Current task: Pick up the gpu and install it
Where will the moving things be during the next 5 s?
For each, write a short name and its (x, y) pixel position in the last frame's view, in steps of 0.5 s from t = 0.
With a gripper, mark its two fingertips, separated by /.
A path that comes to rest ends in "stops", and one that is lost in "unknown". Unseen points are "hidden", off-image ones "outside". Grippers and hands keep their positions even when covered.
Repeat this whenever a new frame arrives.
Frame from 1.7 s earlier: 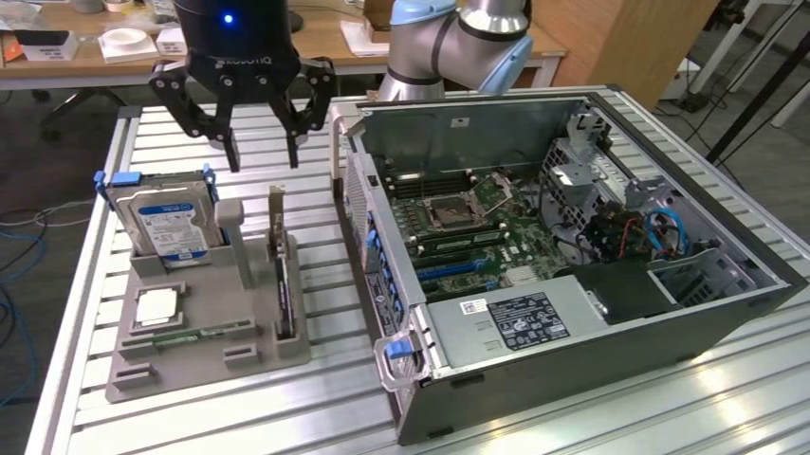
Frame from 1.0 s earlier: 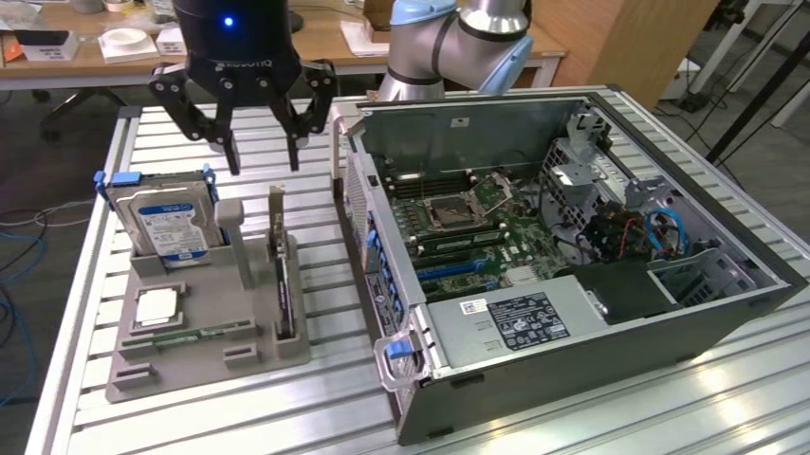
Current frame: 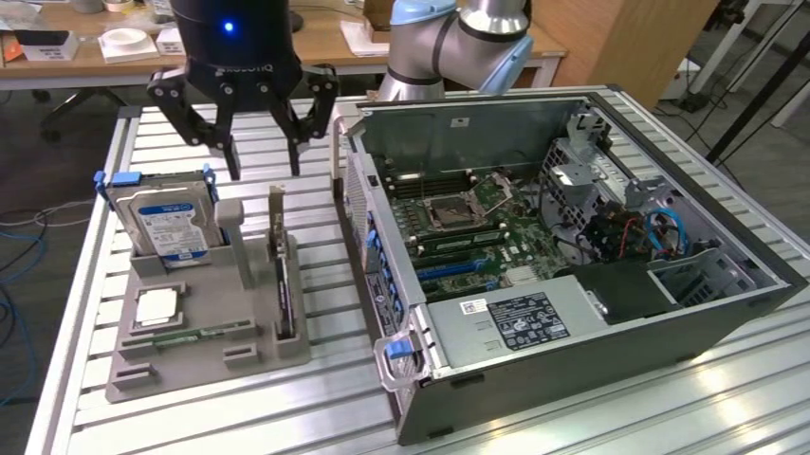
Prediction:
gripper: (293, 172)/(239, 176) (294, 175)/(240, 179) (294, 178)/(240, 182) (295, 180)/(240, 184) (295, 180)/(240, 185) (295, 182)/(241, 186) (297, 185)/(243, 189) (302, 187)/(249, 191) (304, 190)/(251, 195) stops

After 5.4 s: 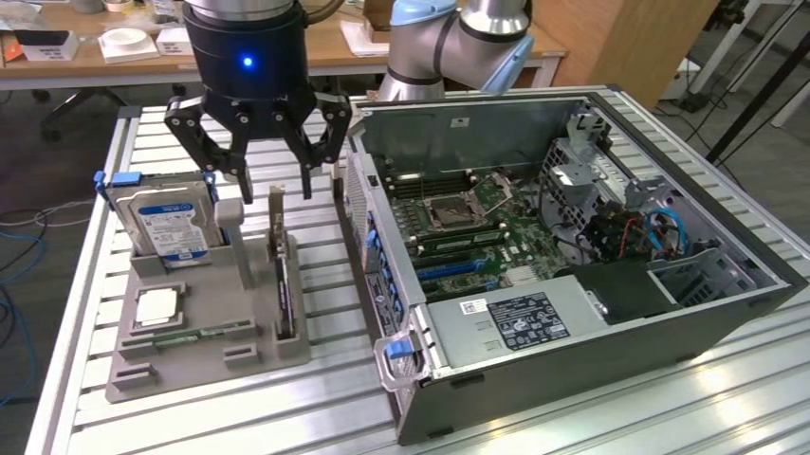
gripper: (305, 195)/(252, 199) (303, 195)/(250, 199) (303, 196)/(250, 199) (303, 199)/(251, 202) (304, 202)/(251, 206) (304, 205)/(252, 209) (304, 208)/(253, 211) stops

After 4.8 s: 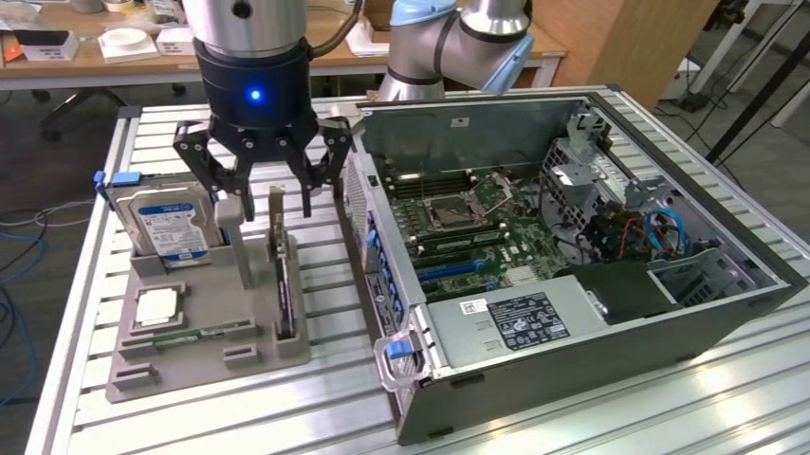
gripper: (305, 213)/(254, 217) (305, 214)/(254, 218) (305, 217)/(255, 221) (305, 220)/(255, 224) (306, 223)/(256, 227) stops

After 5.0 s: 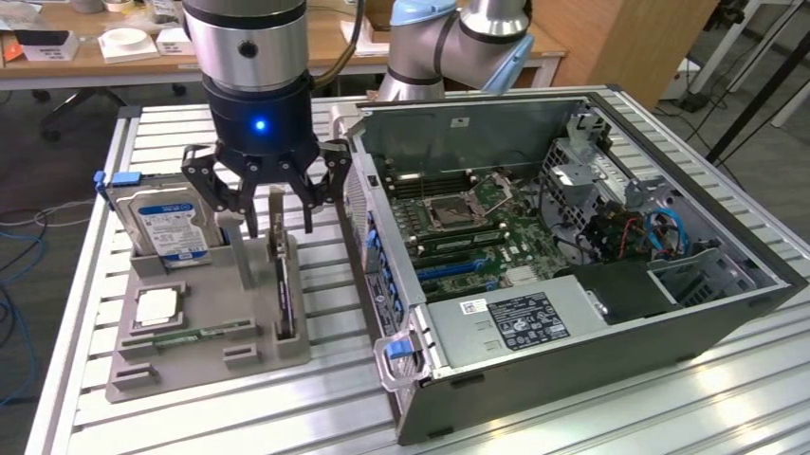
gripper: (306, 228)/(257, 233) (307, 232)/(258, 236) (307, 236)/(258, 240) (307, 238)/(259, 242) (307, 238)/(259, 243) (307, 238)/(259, 243) (307, 240)/(260, 244) (308, 243)/(261, 248) (309, 247)/(262, 251) (310, 250)/(264, 255) (311, 253)/(265, 258)

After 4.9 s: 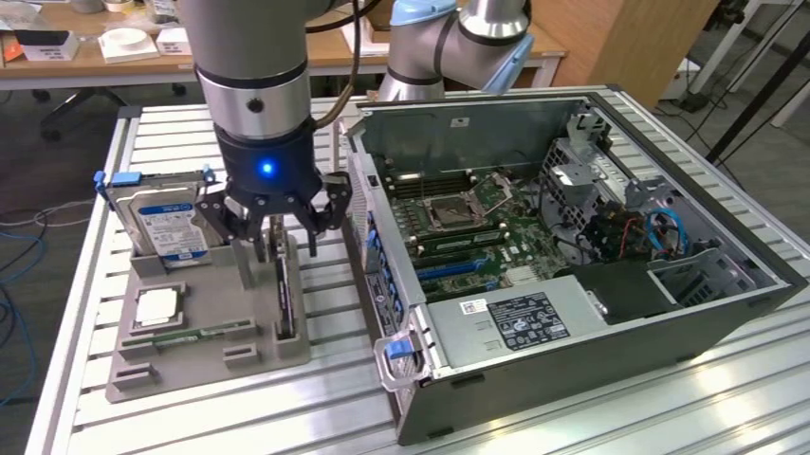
gripper: (311, 253)/(265, 258) (312, 256)/(266, 261) (313, 258)/(267, 263) (314, 261)/(269, 266) (315, 263)/(270, 269) (315, 265)/(271, 271) (316, 267)/(272, 273) (316, 268)/(272, 273) (316, 268)/(272, 274) (313, 271)/(269, 277) (308, 273)/(265, 280)

